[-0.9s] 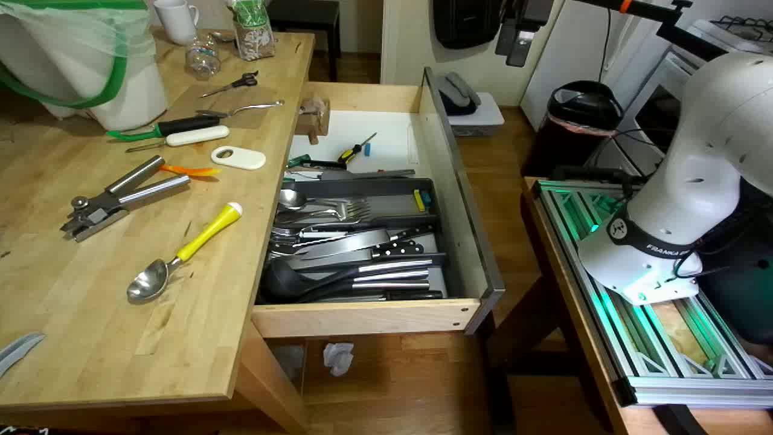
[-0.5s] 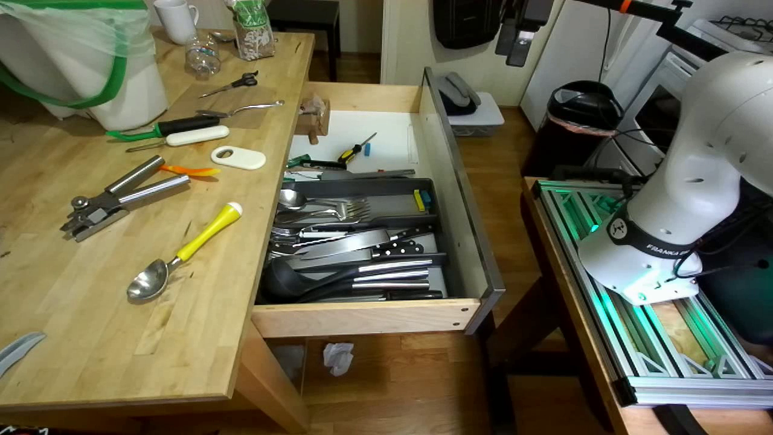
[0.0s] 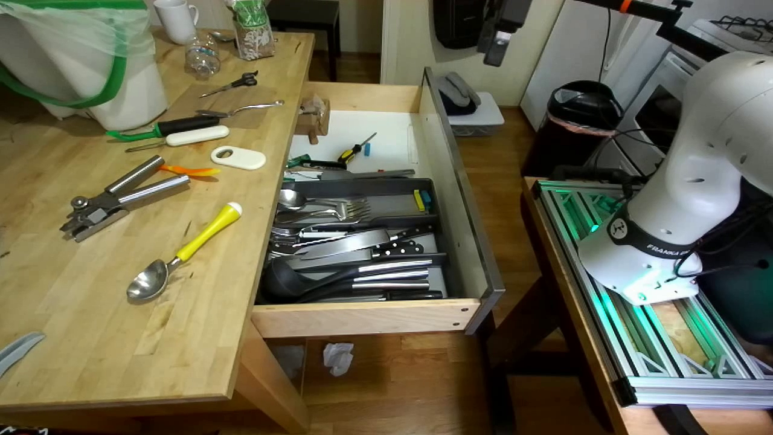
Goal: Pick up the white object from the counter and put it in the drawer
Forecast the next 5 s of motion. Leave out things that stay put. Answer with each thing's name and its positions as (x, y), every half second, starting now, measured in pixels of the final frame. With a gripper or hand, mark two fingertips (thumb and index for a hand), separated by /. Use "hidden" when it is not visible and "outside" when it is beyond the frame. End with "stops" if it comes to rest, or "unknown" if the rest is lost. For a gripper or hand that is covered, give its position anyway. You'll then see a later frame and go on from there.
white flat plastic tool with hole: (238, 157) (238, 157) (238, 157) (238, 157) (238, 157) (238, 157) (238, 157) (238, 157) (238, 157) (239, 155) (284, 121)
gripper: (481, 54)/(489, 67) (374, 91)/(372, 117) (297, 103)/(289, 131) (271, 97)/(260, 125) (271, 97)/(259, 126) (265, 118)/(251, 147) (262, 132)/(246, 160) (252, 140)/(233, 168) (250, 143)/(235, 165) (244, 146)/(233, 162) (261, 127)/(254, 144)

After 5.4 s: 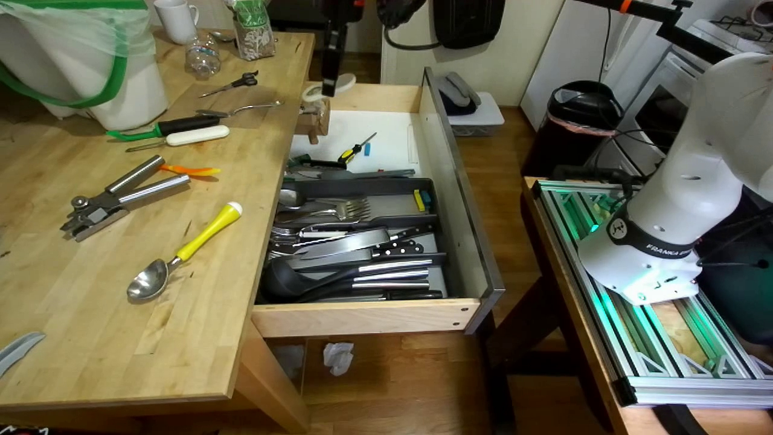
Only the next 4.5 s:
white flat plastic tool with hole: (330, 87) (389, 73) (391, 99) (391, 111) (382, 114) (373, 118) hidden hidden (383, 127) (383, 127)
human hand: outside (716, 40)/(710, 46) (701, 61)/(695, 69) (692, 73)/(687, 81) outside outside outside outside outside outside
gripper: (330, 79)/(328, 94) (393, 64)/(387, 77) (394, 97)/(385, 108) (395, 105)/(386, 115) (391, 110)/(380, 119) (370, 115)/(355, 120) (375, 117)/(360, 119) (378, 123)/(362, 125) (371, 116)/(345, 121) (375, 90)/(351, 101)

